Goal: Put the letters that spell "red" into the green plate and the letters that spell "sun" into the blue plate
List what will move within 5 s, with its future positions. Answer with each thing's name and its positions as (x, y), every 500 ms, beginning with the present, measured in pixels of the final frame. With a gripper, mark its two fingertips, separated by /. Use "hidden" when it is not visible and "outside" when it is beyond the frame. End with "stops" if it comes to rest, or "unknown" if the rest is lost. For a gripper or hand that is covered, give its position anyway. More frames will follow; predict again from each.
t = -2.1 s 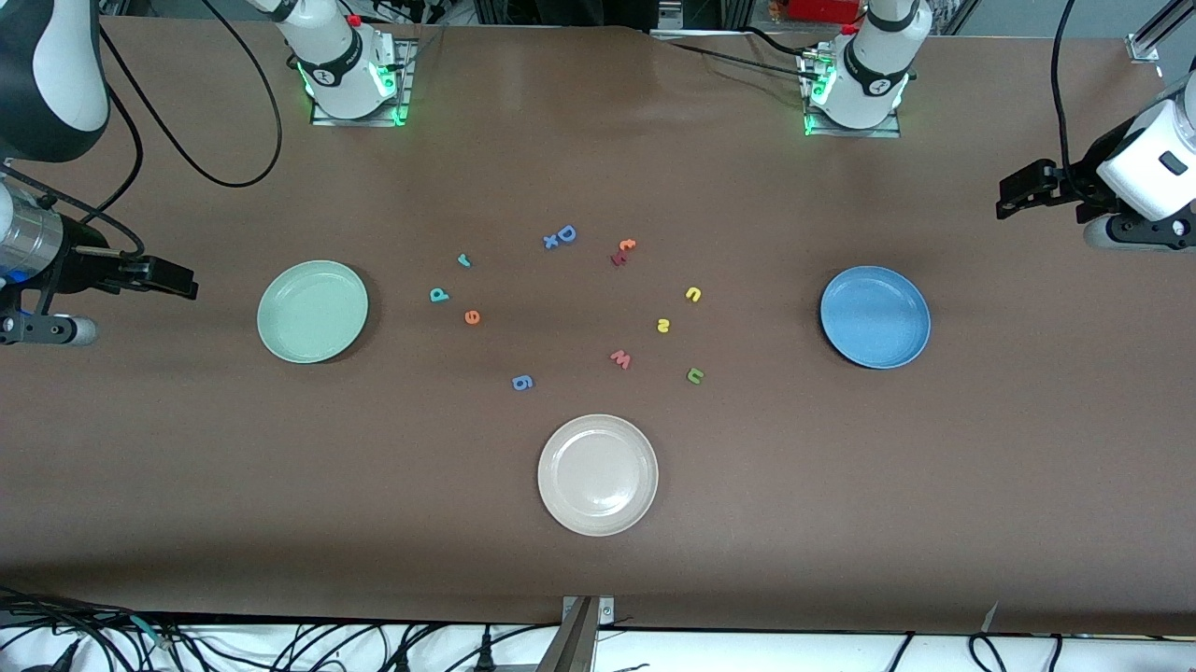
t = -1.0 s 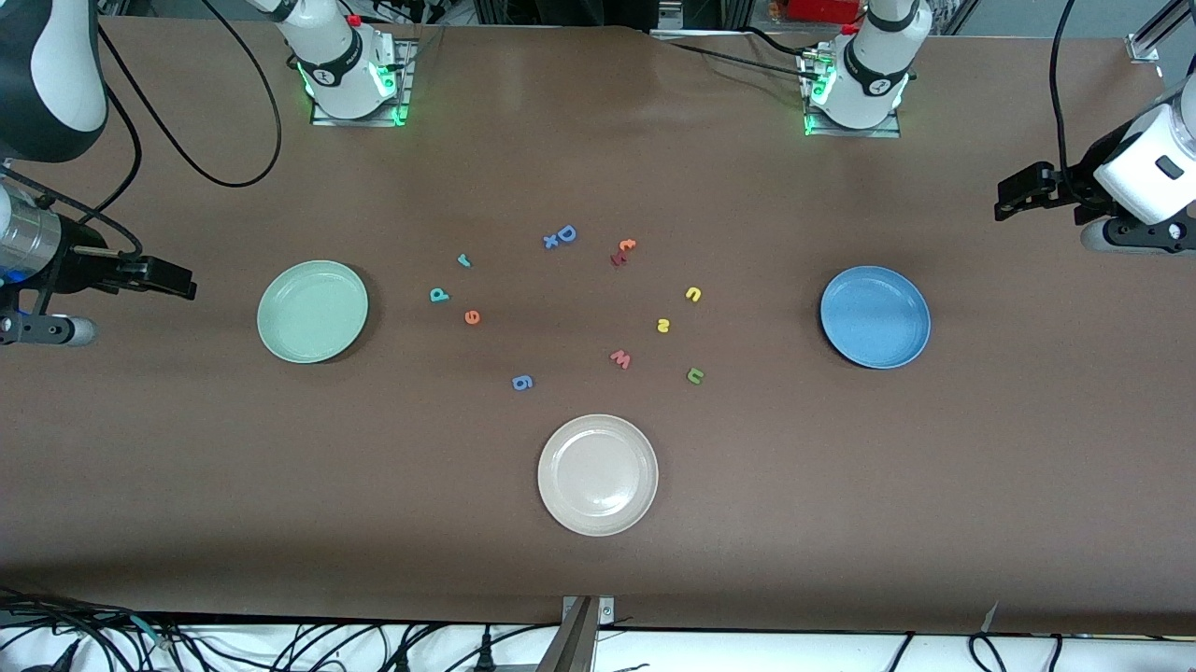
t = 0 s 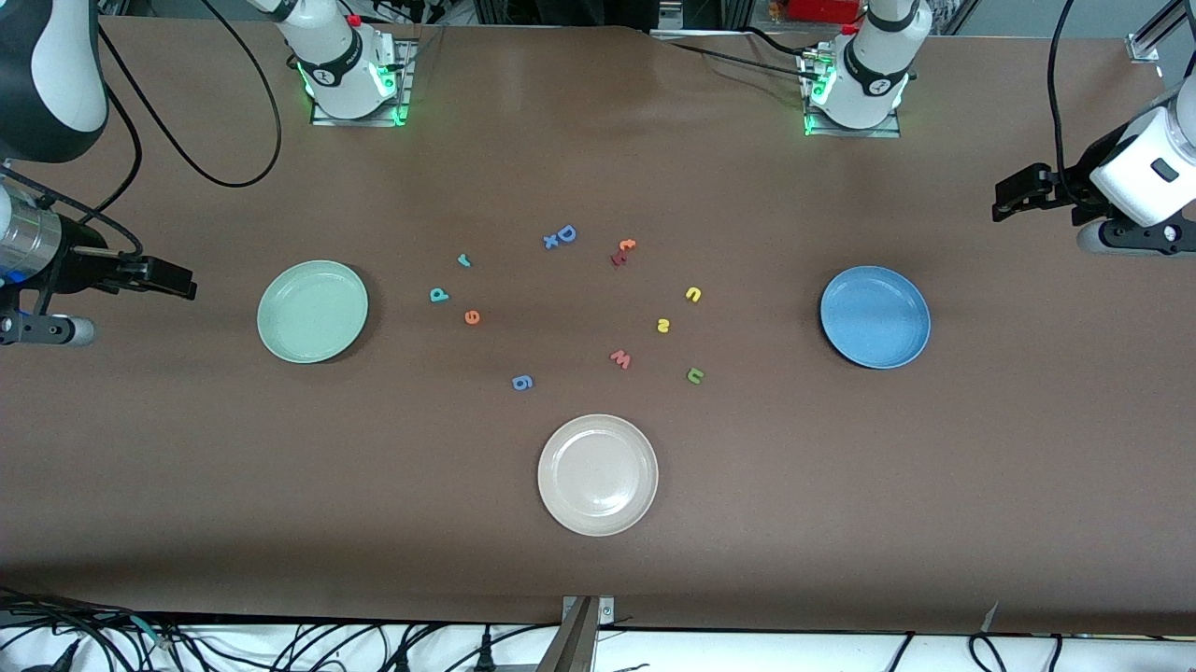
robot's right gripper: (123, 287)/(192, 292) (123, 287)/(192, 292) (123, 287)/(192, 292) (123, 287)/(192, 292) (125, 287)/(193, 292) (126, 287)/(193, 292) (126, 287)/(193, 292) (126, 287)/(193, 292) (126, 287)/(194, 292) (123, 284)/(190, 292) (157, 283)/(223, 293)

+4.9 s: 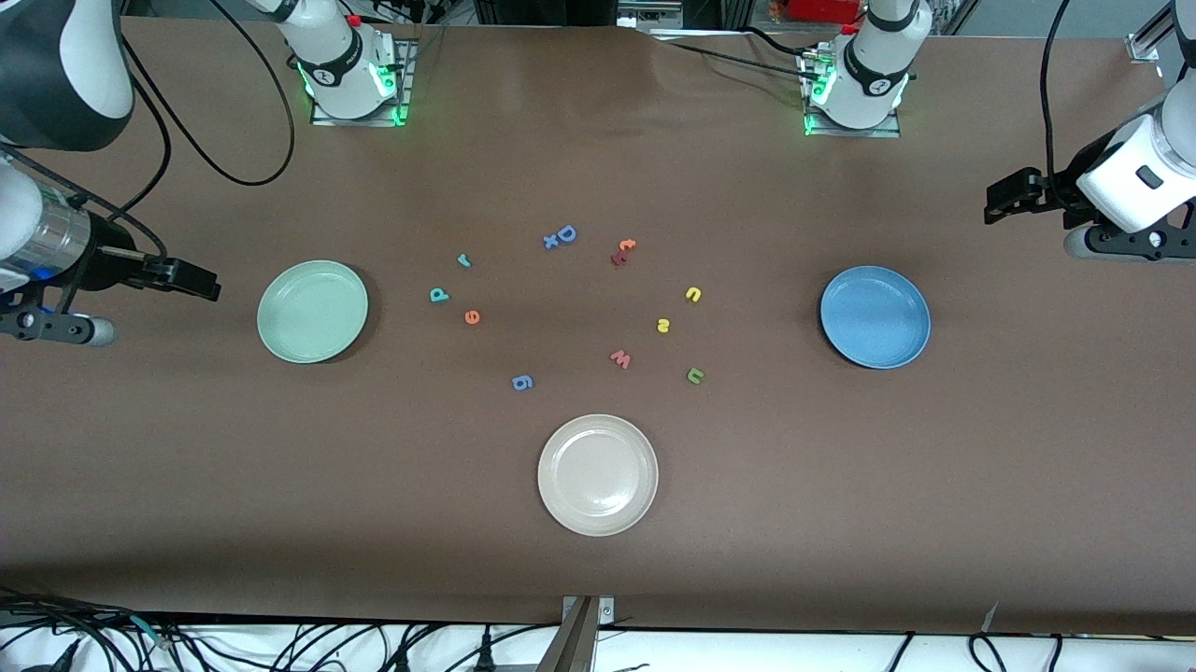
robot's left gripper: (988, 217)/(1061, 221) (988, 217)/(1060, 221) (987, 217)/(1060, 221) (965, 229)/(1037, 233) (903, 261)/(968, 265) (793, 287)/(850, 287) (696, 301)/(746, 299) (655, 325)/(703, 327) (650, 336)/(698, 341) (644, 329)/(690, 335) (641, 325)/(687, 331)
robot's right gripper: (147, 282)/(214, 293) (200, 290)/(265, 301) (296, 309)/(355, 325) (345, 311)/(397, 328) (389, 301)/(435, 318) (410, 288)/(451, 311) (423, 290)/(452, 310) (427, 286)/(452, 304) (430, 284)/(454, 303) stops

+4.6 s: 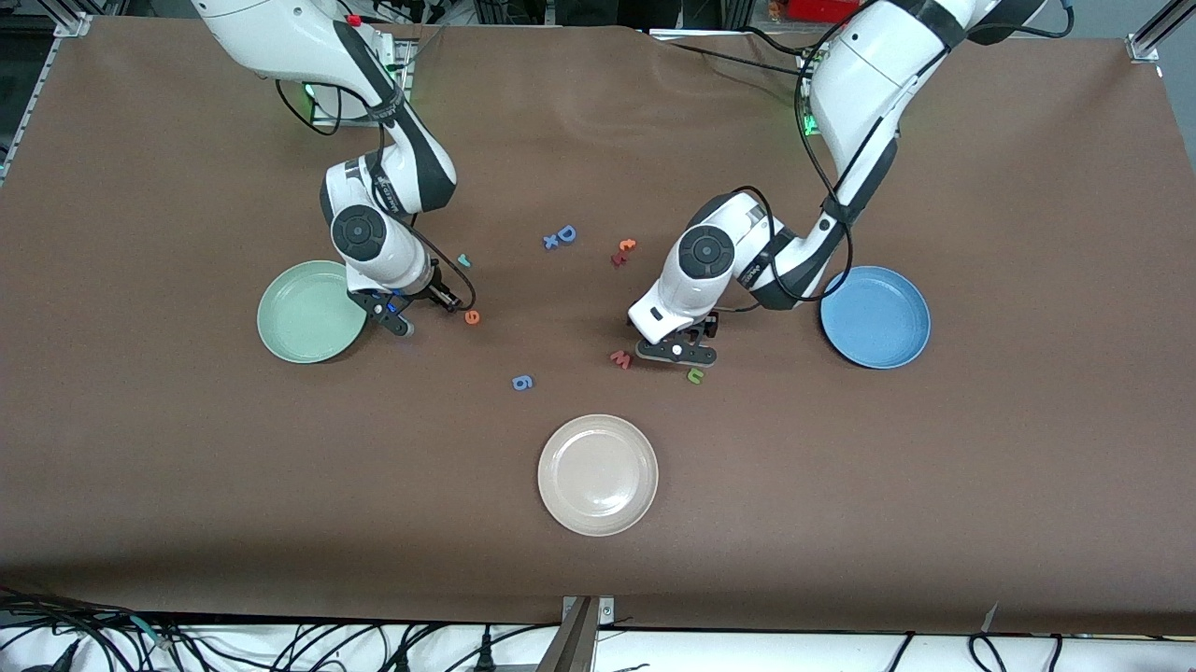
robot's left gripper: (642, 328)/(689, 334) (644, 324)/(686, 330) (653, 325)/(678, 328) (653, 324)/(672, 326) (656, 323)/(668, 325) (674, 320)/(686, 321) (753, 307)/(766, 309) (825, 300)/(838, 303) (850, 293)/(862, 295) (850, 295)/(862, 297) (849, 299)/(885, 302)
robot's right gripper: (432, 286)/(453, 303) (437, 290)/(450, 301) (437, 290)/(450, 301) (419, 284)/(433, 295) (300, 296)/(318, 303) (279, 303)/(297, 308) (270, 306)/(307, 316) (342, 286)/(388, 305) (425, 266)/(466, 289) (442, 254)/(478, 276) (452, 252)/(483, 272)

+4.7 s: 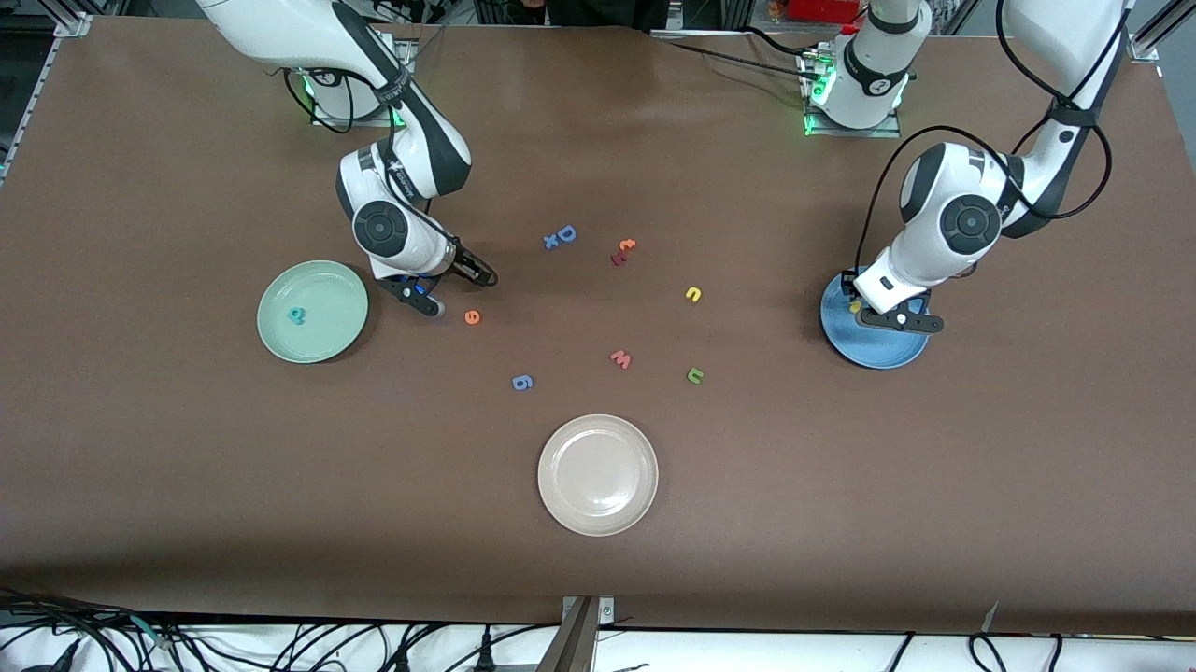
robot's left gripper: (853, 295)/(870, 297) (816, 309)/(866, 313) (715, 339)/(764, 338) (684, 359)/(729, 347) (669, 368)/(706, 339) (672, 382)/(703, 348) (671, 388)/(699, 353) (673, 389)/(698, 356) (677, 386)/(693, 364) stops
robot's right gripper: (446, 252)/(480, 273) (453, 256)/(482, 274) (454, 252)/(480, 269) (457, 252)/(478, 265) (457, 253)/(478, 266) (458, 254)/(474, 264) (459, 255)/(471, 262) (406, 262)/(420, 269) (328, 281)/(342, 285) (319, 287)/(338, 291) (297, 299)/(344, 310)

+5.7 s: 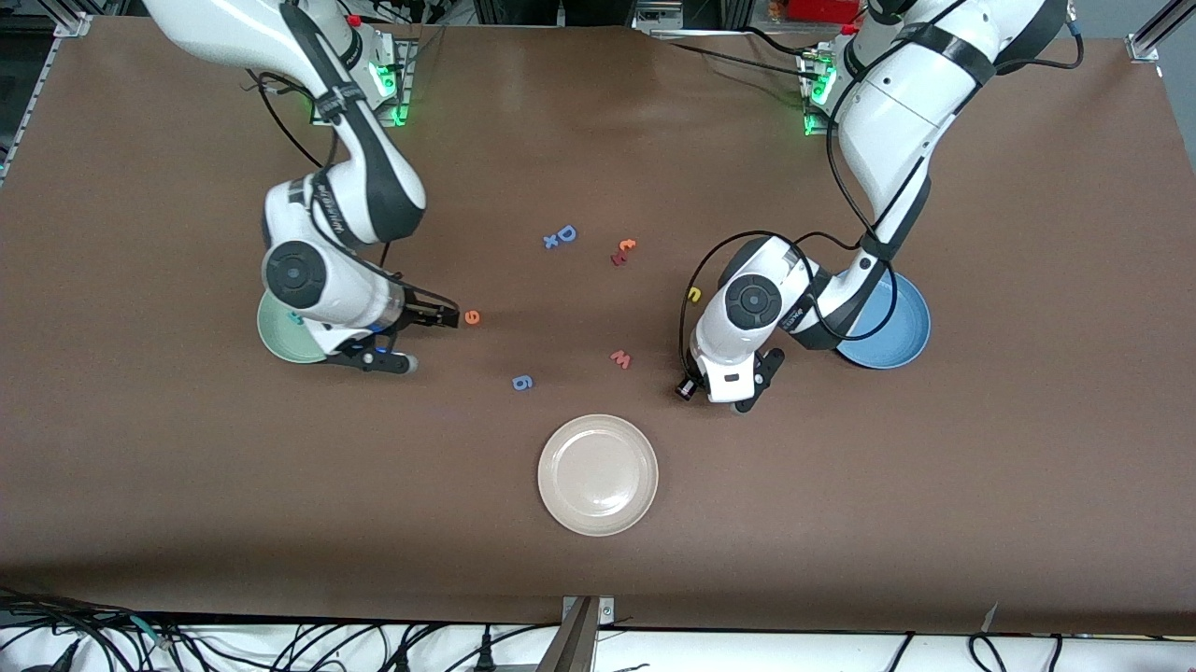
orange letter e: (471, 317) hidden hidden hidden hidden hidden hidden hidden hidden hidden (310, 286)
robot's left gripper: (685, 385)/(695, 371) (686, 384)/(695, 372) (688, 383)/(696, 373) (709, 368)/(719, 358) (776, 326)/(788, 318) (839, 303)/(855, 299) (848, 302)/(862, 300) (843, 301)/(873, 298) (785, 300)/(835, 297) (706, 282)/(754, 290) (673, 280)/(718, 298)
robot's right gripper: (400, 313)/(449, 320) (450, 317)/(497, 319) (450, 318)/(494, 319) (455, 317)/(489, 318) (462, 318)/(481, 319) (465, 318)/(479, 318) (396, 315)/(411, 317) (309, 298)/(324, 302) (298, 271)/(312, 276) (297, 274)/(315, 280) (263, 281)/(309, 296)

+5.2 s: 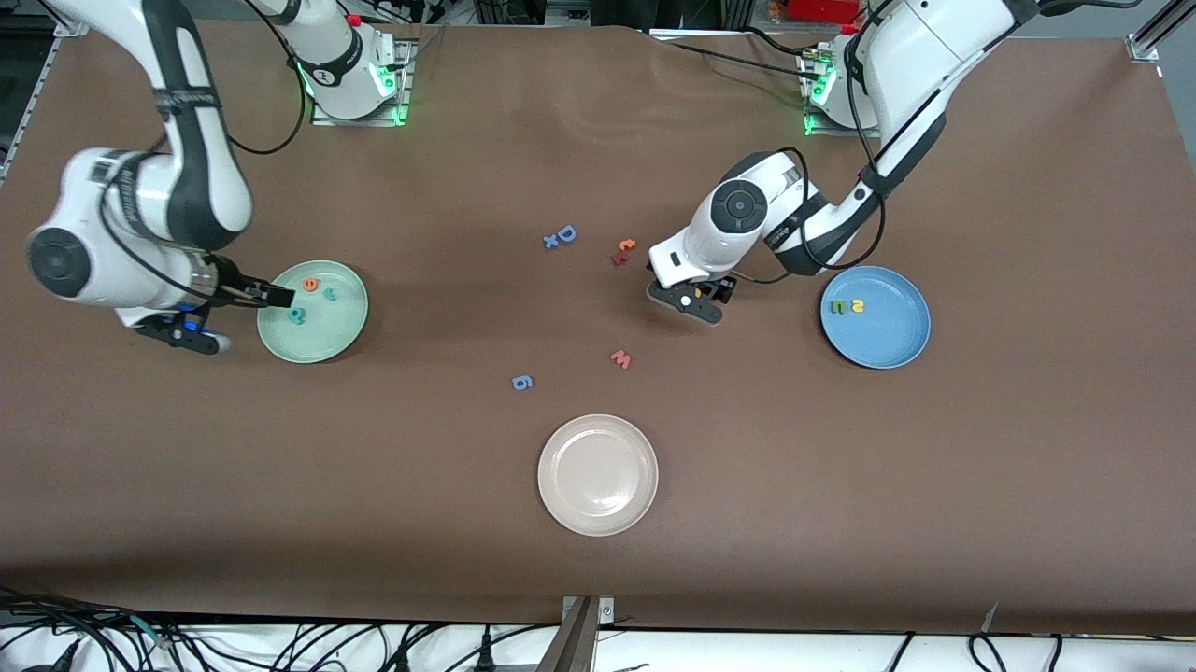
robot's left gripper: (661, 277)/(704, 296) (662, 277)/(703, 297) (664, 279)/(705, 300) (672, 284)/(713, 305) (674, 283)/(715, 302) (674, 285)/(714, 301) (677, 288)/(705, 299) (680, 290)/(701, 297) (683, 291)/(696, 295) (685, 293)/(698, 297) (704, 313)/(718, 315)
robot's right gripper: (242, 279)/(291, 295) (185, 271)/(243, 285) (152, 260)/(215, 274) (138, 263)/(199, 278) (129, 285)/(193, 295) stops

